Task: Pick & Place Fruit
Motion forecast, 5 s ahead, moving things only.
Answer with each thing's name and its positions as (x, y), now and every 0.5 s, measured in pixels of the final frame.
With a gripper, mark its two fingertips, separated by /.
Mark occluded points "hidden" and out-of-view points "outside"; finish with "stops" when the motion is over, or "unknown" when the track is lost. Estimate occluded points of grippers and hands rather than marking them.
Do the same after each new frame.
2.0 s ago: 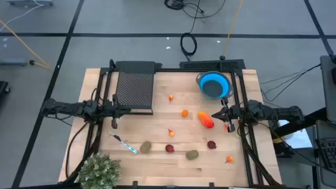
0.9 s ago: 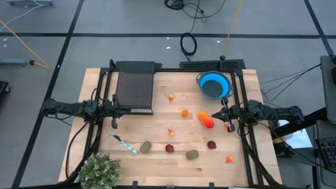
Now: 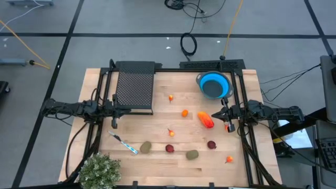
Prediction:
robot's left gripper: (132, 110)/(132, 111) (132, 110)/(132, 111) (132, 110)/(132, 111) (132, 110)/(132, 111) (130, 108)/(130, 108) (127, 104)/(127, 105) (125, 103)/(125, 103) (124, 98)/(124, 99) stops
robot's right gripper: (210, 118)/(210, 118) (210, 118)/(210, 118) (210, 118)/(210, 118) (220, 90)/(220, 90) (220, 81)/(220, 81) (206, 84)/(206, 84) (215, 80)/(215, 80) (221, 78)/(221, 78) (222, 78)/(226, 76) (220, 80)/(225, 77) (221, 78)/(222, 77)

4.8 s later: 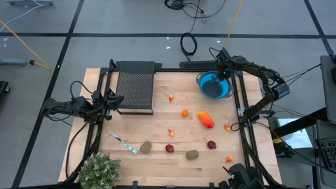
blue and gray collapsible colander: (214, 85) (211, 84) (208, 77) (199, 61) (184, 54) (176, 56) (175, 58) (174, 58) (171, 58) (167, 59) (165, 60)
robot's left gripper: (124, 98)/(124, 99) (124, 98)/(124, 99) (121, 95)/(121, 96) (122, 88)/(122, 89) (133, 80)/(134, 81) (152, 72)/(152, 73) (157, 69)/(159, 70) (158, 67)/(163, 71) (157, 62)/(162, 65) (156, 61)/(159, 63) (156, 61)/(156, 61)
robot's right gripper: (220, 79)/(223, 77) (221, 78)/(222, 78) (221, 70)/(221, 70) (212, 53)/(212, 53) (197, 47)/(197, 46) (189, 50)/(190, 50) (189, 51)/(190, 51) (189, 50)/(189, 50) (189, 51)/(189, 51) (182, 53)/(183, 52) (180, 57)/(182, 56)

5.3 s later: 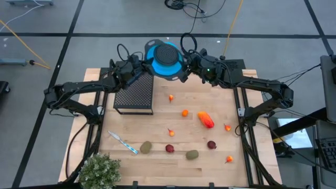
blue and gray collapsible colander: (164, 60) (156, 54) (149, 52) (142, 56) (136, 60) (135, 62) (135, 64) stops
robot's left gripper: (153, 57)/(153, 57) (145, 51)/(145, 51) (137, 51)/(137, 51) (130, 56)/(130, 56) (126, 64)/(126, 64) (121, 68)/(121, 68) (127, 66)/(127, 66) (124, 68)/(124, 68) stops
robot's right gripper: (179, 60)/(183, 56) (189, 59)/(196, 52) (193, 63)/(194, 61) (198, 69)/(198, 69) (203, 73)/(203, 73) (204, 74)/(204, 74) (204, 73)/(204, 73) (206, 70)/(206, 70) stops

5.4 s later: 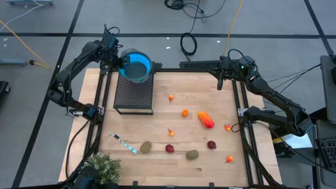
robot's left gripper: (122, 69)/(125, 68) (120, 69)/(127, 68) (115, 67)/(122, 65) (111, 65)/(116, 65) (106, 65)/(106, 65) (111, 65)/(111, 65) (118, 79)/(118, 79) (112, 85)/(112, 85) stops
robot's right gripper: (207, 70)/(207, 70) (207, 70)/(207, 70) (207, 70)/(207, 70) (207, 70)/(207, 70) (207, 70)/(207, 70) (207, 70)/(207, 70) (203, 78)/(203, 78) (200, 87)/(200, 87) (204, 100)/(204, 99) (208, 114)/(207, 106) (211, 121)/(212, 110)

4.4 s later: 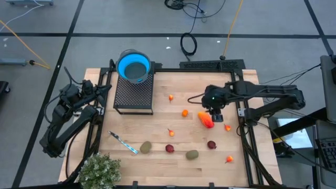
red-orange mango: (206, 120) (206, 120) (206, 120) (206, 120) (206, 120) (206, 120) (206, 120) (207, 119) (207, 118) (205, 116) (192, 107)
robot's right gripper: (206, 112)/(205, 106) (211, 120)/(212, 109) (213, 123)/(215, 112) (214, 124)/(216, 113) (210, 125)/(213, 113) (206, 124)/(210, 112) (203, 122)/(208, 110) (202, 123)/(208, 113) (204, 124)/(209, 114) (205, 125)/(208, 119) (190, 117)/(193, 111)

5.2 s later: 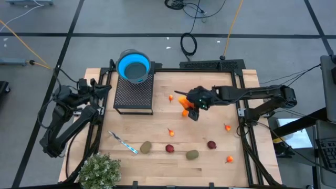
red-orange mango: (186, 103) (177, 83) (176, 77) (178, 75) (180, 73) (182, 70) (184, 69) (183, 70) stops
robot's left gripper: (112, 86)/(112, 86) (109, 82)/(108, 82) (118, 74)/(118, 75) (136, 71)/(136, 72) (158, 72)/(158, 72) (171, 72)/(172, 74) (176, 67)/(176, 75) (177, 64)/(179, 73) (181, 66)/(183, 74) (181, 68)/(183, 73) (180, 64)/(182, 70)
robot's right gripper: (185, 109)/(188, 101) (172, 88)/(177, 80) (172, 81)/(177, 73) (173, 78)/(178, 69) (174, 78)/(179, 68) (178, 74)/(183, 65) (179, 73)/(185, 64) (179, 72)/(185, 64) (177, 75)/(183, 66) (177, 75)/(183, 66) (180, 75)/(189, 65)

